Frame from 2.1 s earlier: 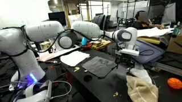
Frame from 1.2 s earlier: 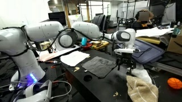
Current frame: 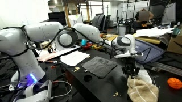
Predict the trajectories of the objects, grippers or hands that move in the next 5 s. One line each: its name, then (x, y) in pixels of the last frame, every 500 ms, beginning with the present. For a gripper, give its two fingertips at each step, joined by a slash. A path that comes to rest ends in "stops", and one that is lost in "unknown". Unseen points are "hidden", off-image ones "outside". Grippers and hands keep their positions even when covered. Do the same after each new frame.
beige checked towel: (142, 91) (142, 90) (141, 88) (139, 86) (136, 84) (136, 84) (136, 85) (135, 86) (133, 86) (132, 86) (131, 86)
gripper: (133, 81)/(128, 81) (134, 80)/(133, 80) (133, 77)/(132, 77) (131, 74)/(131, 74) (130, 72)/(129, 72) (130, 72)/(130, 72) (130, 72)/(130, 72) (127, 74)/(127, 74) (121, 74)/(121, 74) (120, 73)/(119, 73) (126, 72)/(119, 71)

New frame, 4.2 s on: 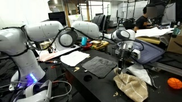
beige checked towel: (132, 86) (132, 86) (131, 86) (131, 86) (131, 86) (131, 86) (130, 86) (128, 86) (125, 84) (127, 79) (132, 72)
gripper: (119, 74)/(119, 74) (121, 73)/(118, 72) (131, 72)/(122, 70) (143, 74)/(130, 73) (149, 86)/(134, 82) (157, 97)/(139, 88) outside/(136, 91) outside/(127, 93) (127, 97)/(126, 94) (132, 83)/(132, 82) (137, 66)/(136, 66)

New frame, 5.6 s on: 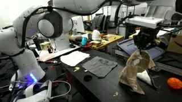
beige checked towel: (136, 71) (131, 61) (127, 55) (121, 66) (120, 75) (128, 84) (134, 90) stops
gripper: (139, 55)/(138, 54) (134, 44)/(134, 44) (130, 37)/(130, 37) (124, 48)/(123, 48) (125, 67)/(124, 66) (146, 73)/(144, 71) (165, 71)/(151, 66) (149, 69)/(135, 63) (132, 67)/(121, 61) (128, 70)/(118, 64) (132, 75)/(122, 70)

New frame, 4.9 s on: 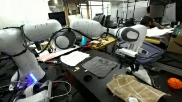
gripper: (130, 75)/(121, 69) (135, 76)/(126, 70) (135, 77)/(129, 74) (134, 76)/(133, 76) (138, 76)/(131, 74) (136, 75)/(126, 71) (135, 78)/(127, 74) (137, 79)/(130, 76) (135, 78)/(133, 77) (136, 77)/(136, 76) (138, 77)/(135, 76)

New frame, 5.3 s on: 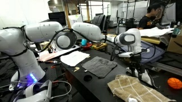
beige checked towel: (135, 91) (135, 91) (135, 91) (134, 91) (133, 89) (130, 88) (126, 87) (122, 85) stops
gripper: (140, 79)/(134, 76) (143, 80)/(134, 76) (143, 81)/(136, 78) (140, 82)/(138, 81) (134, 79)/(134, 79) (128, 75)/(128, 75) (123, 74)/(123, 74) (116, 67)/(116, 67) (118, 64)/(116, 62) (129, 71)/(122, 64) (128, 78)/(125, 75)

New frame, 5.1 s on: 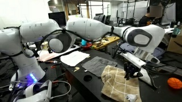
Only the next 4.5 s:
beige checked towel: (121, 85) (121, 85) (121, 85) (121, 85) (123, 87) (127, 89) (129, 90) (129, 88) (128, 85) (125, 84)
gripper: (128, 80)/(126, 78) (126, 88)/(126, 88) (131, 93)/(131, 93) (135, 93)/(135, 93) (138, 96)/(138, 96) outside outside (156, 96)/(149, 94) (149, 84)/(136, 81) (140, 84)/(133, 82)

